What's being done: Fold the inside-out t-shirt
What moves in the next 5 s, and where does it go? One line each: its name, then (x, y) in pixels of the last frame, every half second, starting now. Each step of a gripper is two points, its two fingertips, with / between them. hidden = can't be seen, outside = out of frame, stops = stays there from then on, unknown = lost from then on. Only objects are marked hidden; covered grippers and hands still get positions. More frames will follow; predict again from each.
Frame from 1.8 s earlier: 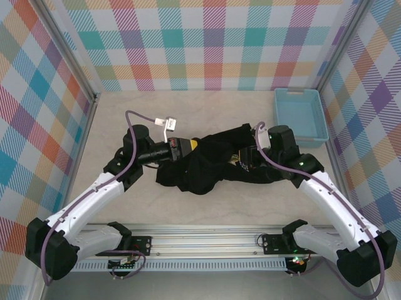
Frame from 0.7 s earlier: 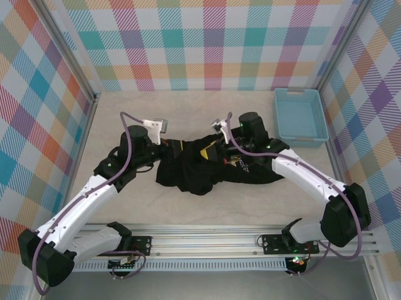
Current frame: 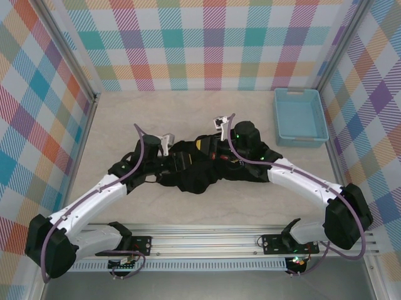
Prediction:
black t-shirt: (216, 161) (216, 161) (217, 161) (217, 161) (217, 162) (217, 164) (217, 164) (213, 154) (205, 133) (202, 137) (202, 151)
robot's left gripper: (183, 161)/(191, 160) (194, 162)/(194, 162) (187, 177)/(187, 177) (187, 164)/(197, 166) (181, 159)/(196, 162) (161, 142)/(178, 139) (174, 141)/(187, 140) (182, 142)/(183, 142) (174, 75)/(174, 75) (185, 173)/(193, 177) (157, 155)/(173, 152)
robot's right gripper: (197, 143)/(197, 143) (201, 141)/(201, 141) (219, 136)/(219, 136) (218, 137)/(218, 137) (221, 145)/(221, 145) (235, 164)/(247, 162) (219, 134)/(236, 131) (224, 137)/(225, 137) (243, 69)/(243, 69) (255, 150)/(264, 150) (200, 157)/(213, 153)

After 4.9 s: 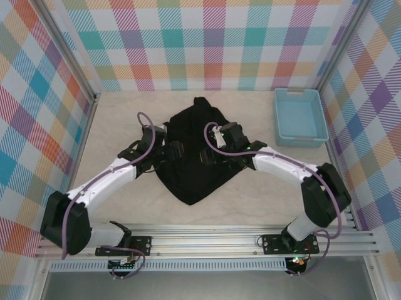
black t-shirt: (202, 151) (203, 152) (205, 152) (207, 152) (208, 151) (209, 145) (205, 149) (202, 154) (201, 157) (203, 155) (212, 157)
robot's left gripper: (163, 150)/(179, 148) (156, 159)/(165, 157) (155, 149)/(155, 149) (174, 164)/(183, 161) (188, 162)/(188, 162) (169, 115)/(169, 115) (148, 128)/(148, 128) (163, 166)/(181, 164) (185, 165)/(186, 165) (171, 162)/(172, 162) (185, 168)/(185, 168)
robot's right gripper: (204, 155)/(216, 152) (179, 163)/(188, 159) (216, 143)/(216, 143) (222, 167)/(222, 167) (214, 156)/(214, 156) (217, 114)/(217, 114) (199, 112)/(199, 112) (205, 151)/(217, 146) (228, 168)/(228, 168) (251, 135)/(251, 135) (247, 127)/(247, 127)

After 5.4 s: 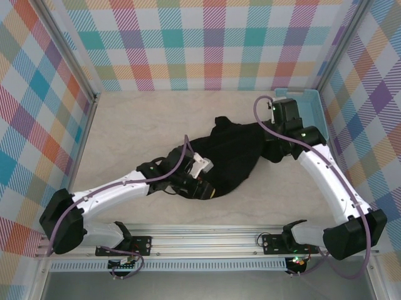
black t-shirt: (223, 157) (227, 164) (226, 165) (224, 164) (222, 163) (222, 163) (223, 164) (224, 163) (225, 163) (222, 164) (220, 164)
robot's left gripper: (207, 188)/(213, 192) (192, 178)/(203, 183) (204, 184)/(204, 184) (200, 167)/(200, 167) (189, 160)/(189, 160) (176, 160)/(185, 162) (198, 176)/(205, 180) (208, 171)/(209, 172) (199, 159)/(199, 159) (195, 160)/(195, 160) (195, 161)/(195, 161)
robot's right gripper: (273, 124)/(274, 124) (268, 147)/(276, 147) (239, 171)/(254, 169) (214, 182)/(227, 174) (219, 173)/(219, 173) (213, 167)/(213, 167) (213, 162)/(213, 162) (213, 162)/(213, 162) (225, 154)/(225, 154) (228, 158)/(236, 156) (208, 168)/(216, 160)

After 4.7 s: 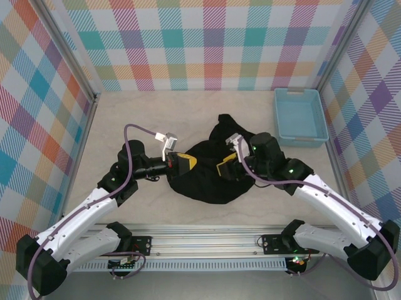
robot's left gripper: (195, 160)/(195, 160) (194, 161)/(195, 161) (176, 153)/(177, 153) (172, 159)/(184, 161) (198, 169)/(200, 170) (198, 179)/(200, 180) (197, 167)/(204, 173) (203, 163)/(209, 167) (207, 161)/(208, 161) (205, 147)/(205, 148) (205, 149)/(205, 149)
robot's right gripper: (218, 166)/(225, 161) (204, 165)/(209, 160) (208, 161)/(208, 161) (207, 155)/(207, 155) (209, 152)/(209, 152) (215, 145)/(215, 145) (214, 147)/(214, 147) (214, 147)/(214, 147) (216, 149)/(216, 149) (220, 149)/(226, 148) (207, 163)/(212, 154)

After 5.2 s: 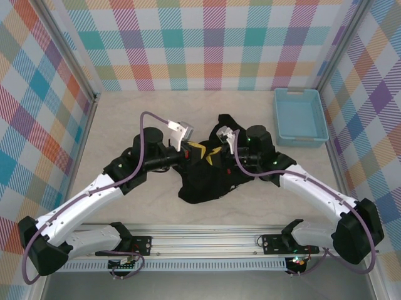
robot's left gripper: (205, 149)/(205, 149) (188, 160)/(197, 163) (202, 182)/(207, 185) (196, 173)/(204, 179) (207, 170)/(211, 172) (206, 161)/(206, 161) (207, 163)/(207, 163) (206, 164)/(206, 164) (201, 160)/(201, 160) (179, 153)/(188, 156) (188, 168)/(198, 173)
robot's right gripper: (207, 156)/(207, 156) (211, 159)/(211, 159) (218, 156)/(218, 156) (224, 166)/(224, 166) (223, 167)/(223, 167) (229, 165)/(233, 163) (227, 176)/(235, 167) (216, 175)/(223, 163) (216, 166)/(216, 165) (204, 157)/(204, 157) (203, 154)/(203, 153)

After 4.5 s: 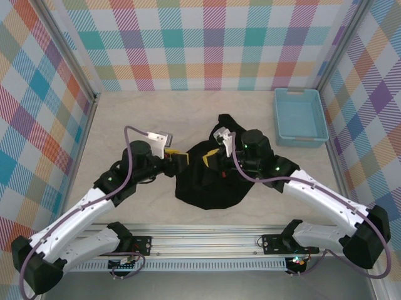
robot's left gripper: (179, 153)/(188, 156) (188, 168)/(198, 173) (197, 164)/(197, 164) (203, 169)/(203, 169) (202, 169)/(202, 169) (201, 168)/(201, 168) (189, 162)/(198, 171) (199, 170)/(204, 175) (207, 191)/(211, 196) (189, 178)/(202, 184) (172, 183)/(187, 185)
robot's right gripper: (204, 157)/(204, 157) (203, 154)/(203, 153) (218, 152)/(219, 151) (224, 160)/(231, 154) (208, 176)/(211, 169) (209, 172)/(209, 172) (210, 167)/(210, 167) (205, 165)/(205, 165) (219, 176)/(219, 176) (226, 179)/(235, 178) (212, 175)/(221, 175)

